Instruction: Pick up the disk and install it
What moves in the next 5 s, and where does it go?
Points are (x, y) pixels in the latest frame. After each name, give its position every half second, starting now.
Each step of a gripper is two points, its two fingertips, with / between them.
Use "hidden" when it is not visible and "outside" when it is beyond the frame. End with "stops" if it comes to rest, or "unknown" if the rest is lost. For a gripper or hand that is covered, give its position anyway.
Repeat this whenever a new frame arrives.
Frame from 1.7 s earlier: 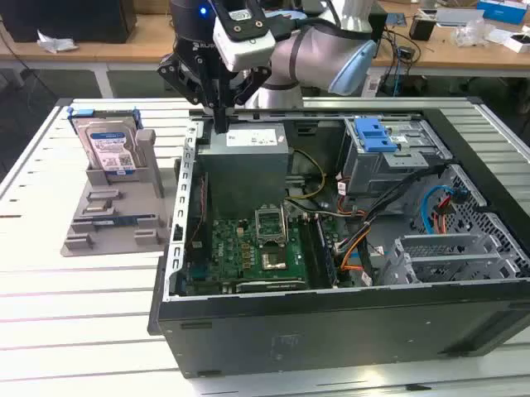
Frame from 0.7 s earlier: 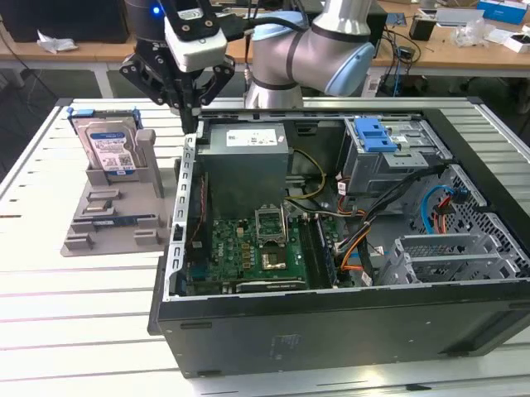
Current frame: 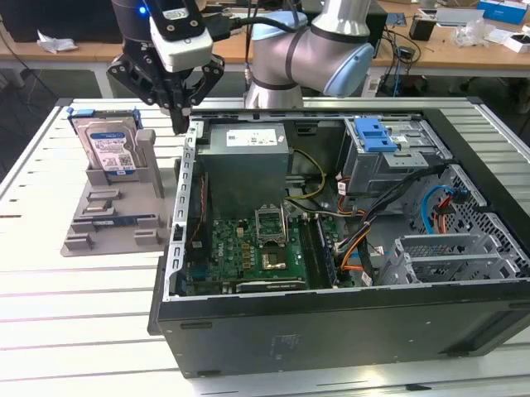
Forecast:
black two-finger gripper: (178, 133)/(183, 133) (170, 133)/(175, 133) (163, 133)/(168, 133) (159, 133)/(164, 133) (155, 133)/(160, 133) (148, 133)/(153, 133) (142, 133)/(147, 133) (135, 133)/(140, 133) (129, 133)/(134, 133) (121, 133)/(126, 133) (114, 132)/(119, 132)

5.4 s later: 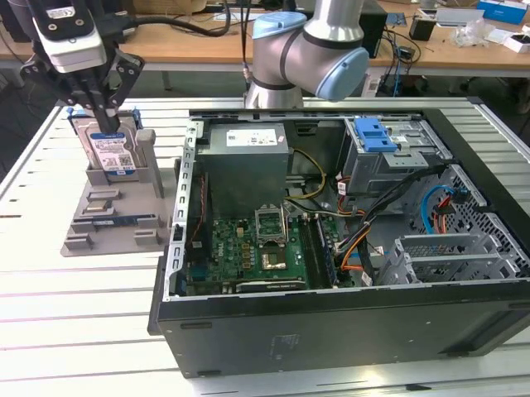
black two-finger gripper: (108, 132)/(113, 132) (100, 133)/(105, 133) (93, 133)/(97, 133) (87, 133)/(92, 133) (82, 134)/(87, 134) (77, 134)/(82, 134) (71, 134)/(76, 134) (66, 134)/(71, 134) (60, 135)/(65, 134) (49, 135)/(54, 134) (42, 135)/(47, 134)

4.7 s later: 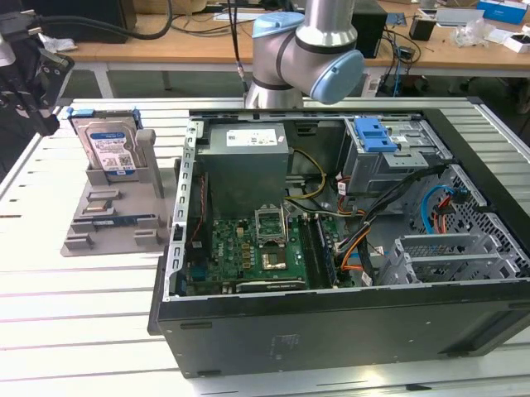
black two-finger gripper: (46, 135)/(51, 134) (40, 135)/(45, 134) (33, 135)/(38, 134) (25, 135)/(30, 134) (17, 135)/(22, 135) (10, 136)/(15, 135) (4, 135)/(8, 134) (0, 134)/(2, 133) outside outside outside

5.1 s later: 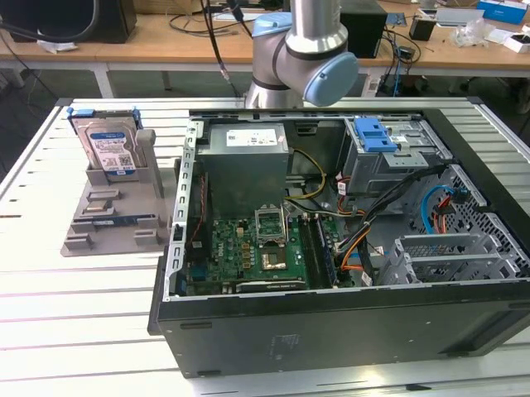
black two-finger gripper: outside outside (0, 125)/(2, 124) (11, 121)/(15, 120) (20, 117)/(25, 116) (27, 114)/(32, 113) (35, 112)/(40, 111) (42, 109)/(47, 109) (49, 107)/(54, 106) (57, 105)/(61, 104) (58, 104)/(63, 103)

